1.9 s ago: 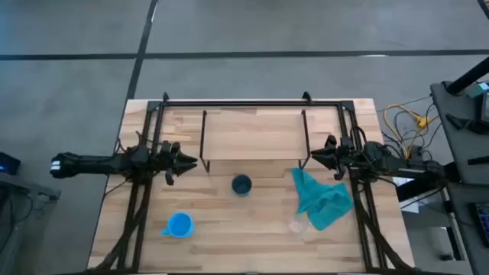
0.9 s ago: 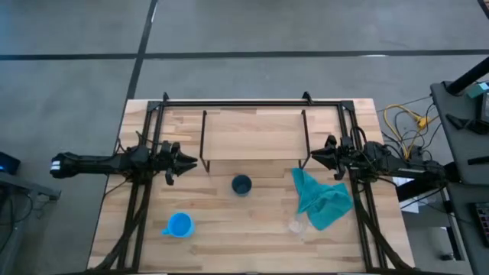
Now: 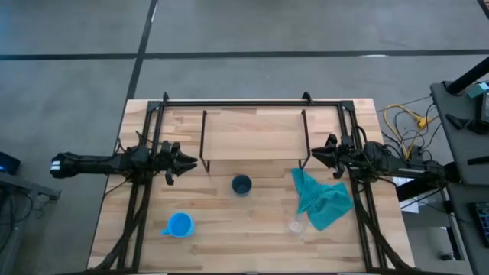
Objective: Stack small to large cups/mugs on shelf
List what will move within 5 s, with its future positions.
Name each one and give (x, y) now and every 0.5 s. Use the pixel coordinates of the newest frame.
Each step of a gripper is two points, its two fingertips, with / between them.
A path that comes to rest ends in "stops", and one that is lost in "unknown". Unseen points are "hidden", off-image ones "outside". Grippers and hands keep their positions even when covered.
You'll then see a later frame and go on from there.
robot's left gripper: (198, 162)/(198, 166) (198, 162)/(198, 166) (198, 161)/(197, 165) (198, 161)/(197, 165) (198, 156)/(197, 160) (195, 152)/(195, 155) (220, 158)/(220, 161) (237, 174)/(237, 177) (242, 187)/(242, 190) (244, 173)/(244, 177) (230, 150)/(230, 154)
robot's right gripper: (311, 153)/(311, 150) (311, 152)/(311, 149) (311, 152)/(311, 149) (312, 152)/(311, 149) (313, 149)/(313, 147) (330, 144)/(328, 141) (309, 149)/(308, 145) (301, 152)/(301, 148) (299, 154)/(298, 150) (289, 168)/(287, 164) (263, 184)/(262, 180)

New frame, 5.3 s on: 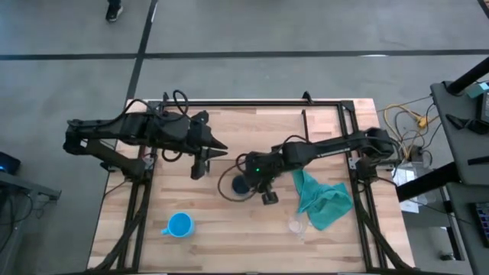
dark teal cup: (241, 186) (241, 186) hidden hidden hidden hidden hidden (247, 147) (238, 137) (237, 135) hidden
robot's left gripper: (228, 149)/(228, 152) (223, 146)/(223, 149) (218, 142)/(217, 146) (217, 142)/(217, 146) (218, 137)/(218, 141) (217, 135)/(217, 139) (217, 135)/(216, 139) (217, 134)/(216, 138) (213, 127)/(212, 132) (206, 121)/(205, 126) (208, 122)/(208, 127)
robot's right gripper: (250, 191)/(249, 187) (247, 189)/(245, 186) (248, 190)/(245, 186) (249, 193)/(247, 189) (248, 194)/(246, 191) (249, 193)/(248, 192) (244, 185)/(244, 185) (261, 143)/(261, 143) (250, 135)/(250, 135) (242, 144)/(242, 144) (242, 143)/(242, 143)

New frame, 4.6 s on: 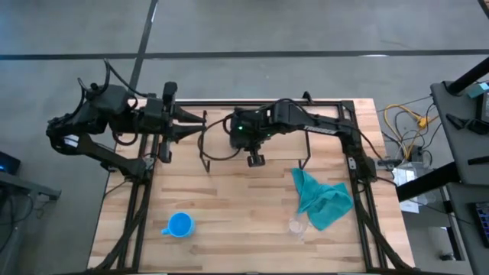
dark teal cup: (239, 137) hidden (272, 125) hidden hidden hidden hidden hidden hidden hidden (293, 134)
robot's right gripper: (242, 145)/(242, 145) (250, 140)/(250, 140) (272, 131)/(272, 131) (288, 141)/(288, 141) (288, 143)/(288, 143) (285, 144)/(285, 143) (286, 142)/(286, 141) (283, 138)/(283, 138) (290, 142)/(290, 140) (284, 139)/(284, 132) (286, 135)/(287, 127)

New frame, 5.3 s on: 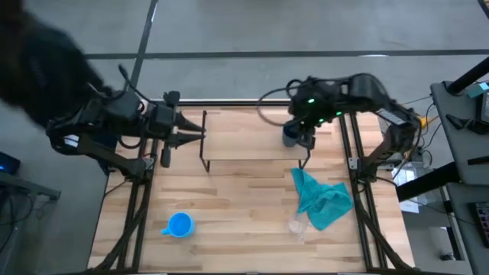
bright blue mug: (180, 225) (180, 225) (180, 225) (180, 225) (180, 225) (180, 225) (180, 225) (180, 224) (180, 224) (182, 224) (196, 219)
robot's left gripper: (205, 132)/(205, 136) (195, 156)/(195, 159) (191, 186)/(191, 188) (184, 213)/(185, 215) (179, 221)/(180, 223) (178, 215)/(179, 217) (180, 211)/(181, 214) (180, 212)/(181, 214) (181, 212)/(182, 215) (184, 213)/(184, 216) (190, 214)/(190, 214)
robot's right gripper: (291, 129)/(292, 123) (311, 115)/(312, 109) (327, 112)/(327, 106) (321, 114)/(322, 108) (316, 116)/(317, 110) stops

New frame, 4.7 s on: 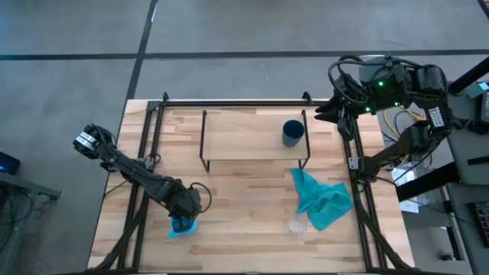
bright blue mug: (184, 225) (204, 215) (226, 174) (245, 141) (248, 136) (251, 133) stops
robot's left gripper: (183, 214)/(184, 214) (201, 201)/(201, 201) (223, 141)/(223, 141) (240, 129)/(240, 129) (244, 123)/(244, 124) (248, 119)/(249, 122) (253, 113)/(254, 118) (254, 117)/(254, 123) (267, 158)/(265, 164) (280, 183)/(278, 189) (290, 205)/(287, 211)
robot's right gripper: (315, 117)/(315, 112) (315, 117)/(315, 112) (315, 117)/(315, 112) (314, 118)/(314, 113) (310, 121)/(311, 117) (311, 121)/(311, 117) (311, 121)/(311, 117) (311, 121)/(311, 117) (311, 121)/(312, 117) (320, 119)/(320, 115) (328, 113)/(328, 109)

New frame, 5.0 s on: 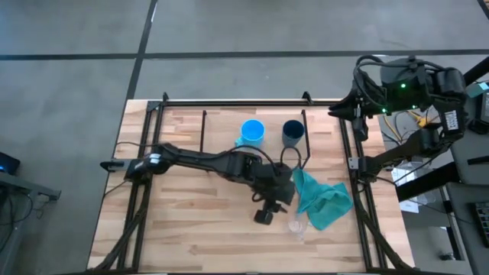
clear plastic cup: (296, 226) (296, 226) (296, 226) (297, 226) (298, 226) (298, 225) (299, 225) (301, 215) (288, 197) (256, 159) (237, 132)
robot's left gripper: (290, 205)/(287, 211) (294, 217)/(291, 222) (289, 225)/(285, 229) (290, 226)/(285, 229) (291, 221)/(286, 223) (294, 221)/(290, 222) (292, 221)/(291, 222) (295, 217)/(295, 217) (276, 205)/(276, 205) (245, 164)/(245, 164) (231, 140)/(231, 140)

